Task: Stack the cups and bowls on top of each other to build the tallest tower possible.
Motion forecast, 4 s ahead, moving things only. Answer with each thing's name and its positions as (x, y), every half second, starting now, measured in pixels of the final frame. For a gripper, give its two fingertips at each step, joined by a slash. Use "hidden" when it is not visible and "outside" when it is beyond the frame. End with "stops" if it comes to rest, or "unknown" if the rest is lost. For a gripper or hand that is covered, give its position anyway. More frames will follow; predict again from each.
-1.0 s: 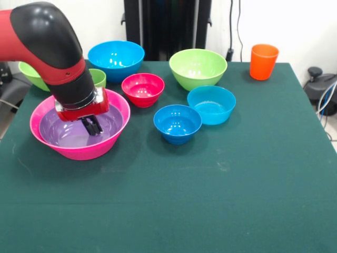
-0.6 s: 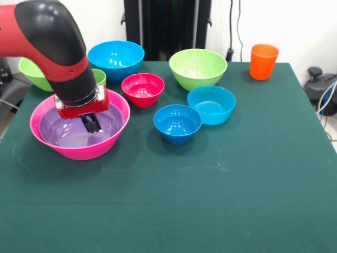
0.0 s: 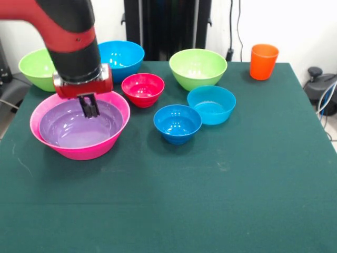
gripper: (96, 116)/(96, 116) (99, 101)/(99, 101) (121, 82)/(121, 82) (168, 72)/(168, 72) (208, 68)/(208, 68) (202, 59)/(202, 59) (178, 42)/(178, 42) (155, 24)/(149, 23) (158, 16)/(140, 11)

